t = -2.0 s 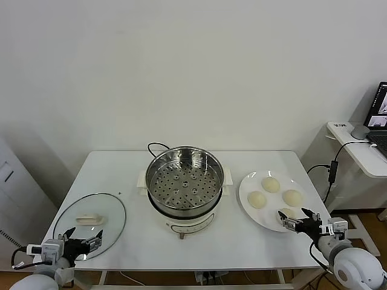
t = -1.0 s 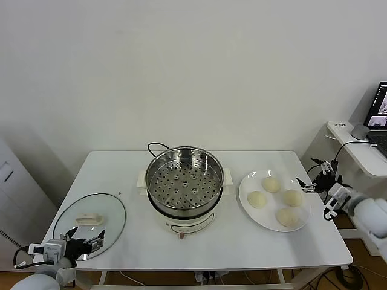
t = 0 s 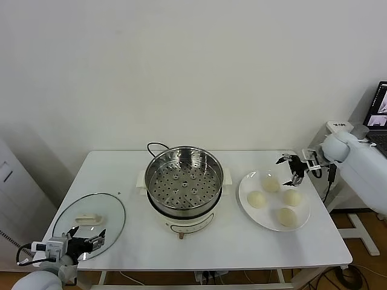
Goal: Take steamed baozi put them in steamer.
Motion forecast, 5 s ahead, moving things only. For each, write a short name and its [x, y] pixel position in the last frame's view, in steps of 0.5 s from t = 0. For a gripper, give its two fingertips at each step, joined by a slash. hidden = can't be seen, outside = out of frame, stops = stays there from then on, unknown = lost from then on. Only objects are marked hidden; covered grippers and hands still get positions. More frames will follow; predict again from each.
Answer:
white steamed baozi: [270, 184] [270, 184] [270, 184] [266, 177] [257, 158] [247, 140] [213, 142] [191, 149] [187, 162] [184, 168] [183, 168]
robot's right gripper: [277, 165]/[283, 185] [272, 170]/[278, 188] [270, 175]/[276, 193] [271, 179]/[274, 190] [270, 169]/[273, 179] [237, 132]/[242, 142] [193, 136]/[203, 142] [185, 153]/[197, 156] [181, 166]/[193, 168] [178, 168]/[190, 171] [177, 156]/[198, 160]

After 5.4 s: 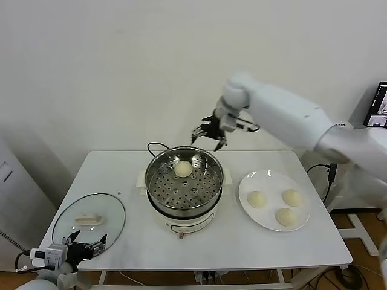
white steamed baozi: [257, 199] [257, 199] [257, 199] [257, 199] [255, 196] [248, 180] [240, 164] [230, 154] [207, 163] [185, 173] [167, 181]
robot's right gripper: [200, 145]/[222, 154] [240, 150]/[255, 168] [255, 170]/[265, 189] [259, 185]/[266, 203] [256, 192]/[262, 208] [258, 195]/[261, 205] [253, 167]/[257, 177] [222, 145]/[224, 156] [184, 154]/[183, 165] [172, 170]/[170, 181] [171, 175]/[168, 189]

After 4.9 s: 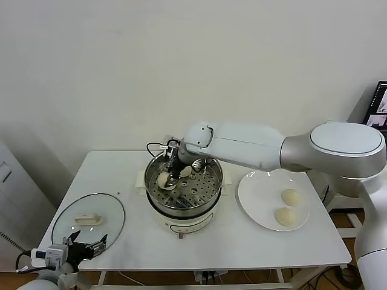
white steamed baozi: [286, 217] [286, 217] [286, 217] [286, 217] [286, 217] [286, 217] [286, 217] [290, 213] [256, 179] [220, 156] [185, 178]
robot's right gripper: [171, 176]/[169, 188] [183, 161]/[179, 181] [237, 156]/[238, 177] [274, 178]/[278, 199] [284, 196]/[292, 217] [286, 205]/[294, 225] [283, 209]/[289, 224] [288, 211]/[292, 220] [265, 164]/[271, 173] [210, 153]/[219, 161] [179, 183]/[191, 185]

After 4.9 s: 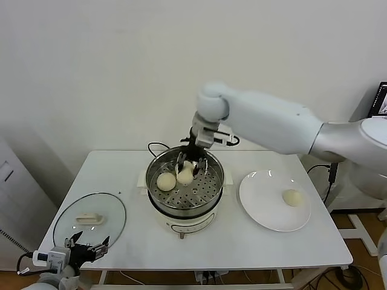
white steamed baozi: [186, 176] [185, 187] [184, 198] [183, 202] stops
white steamed baozi: [292, 198] [292, 198] [292, 198] [292, 198] [292, 198] [292, 198] [292, 198] [292, 198] [293, 198] [292, 193] [284, 176]
robot's right gripper: [181, 177]/[193, 180] [179, 200]/[191, 200] [177, 207]/[193, 206] [180, 185]/[204, 187] [222, 147]/[244, 159] [272, 145]/[287, 163] [288, 168]/[300, 186] [292, 183]/[302, 202] [292, 190]/[299, 206] [293, 195]/[296, 203] [286, 172]/[290, 181]

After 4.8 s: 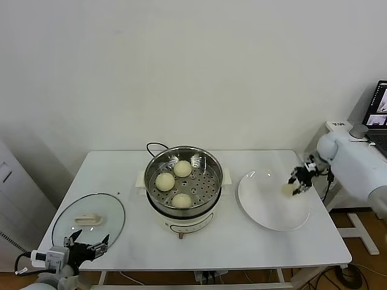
white steamed baozi: [290, 189] [272, 164] [248, 154] [222, 157] [206, 167] [204, 173] [202, 179] stops
robot's left gripper: [81, 232]/[107, 236] [83, 230]/[109, 234] [84, 228]/[110, 232] [85, 227]/[111, 231] [85, 227]/[111, 231] [84, 227]/[110, 231] [84, 228]/[110, 231] [82, 226]/[108, 229] [82, 218]/[108, 220] [80, 208]/[106, 211] [69, 197]/[93, 208]
robot's right gripper: [291, 185]/[294, 194] [275, 158]/[278, 167] [250, 150]/[251, 159] [225, 153]/[225, 163] [209, 165]/[209, 174] [206, 175]/[205, 186] [206, 164]/[204, 184] [214, 133]/[206, 150] [240, 115]/[224, 126] [278, 138]/[257, 143] [299, 174]/[277, 175]

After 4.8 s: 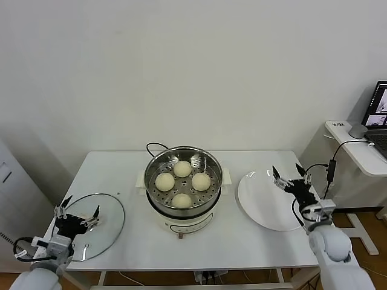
glass lid with cream handle: [89, 227] [89, 227] [89, 227] [89, 227] [88, 226] [85, 222] [82, 218] [87, 200] [95, 177] [122, 172] [152, 170]
robot's left gripper: [73, 200]/[99, 207] [70, 197]/[87, 212] [79, 207]/[87, 222] [82, 210]/[86, 224] [81, 206]/[85, 220] [85, 203]/[88, 214] [84, 204]/[85, 206] [79, 182]/[80, 183] [86, 156]/[87, 157] [116, 152]/[116, 153] [149, 150]/[149, 151]
robot's right gripper: [298, 164]/[276, 166] [299, 184]/[277, 184] [299, 190]/[277, 191] [298, 195]/[277, 196] [296, 195]/[274, 197] [296, 196]/[275, 198] [295, 195]/[274, 197] [295, 192]/[274, 194] stops

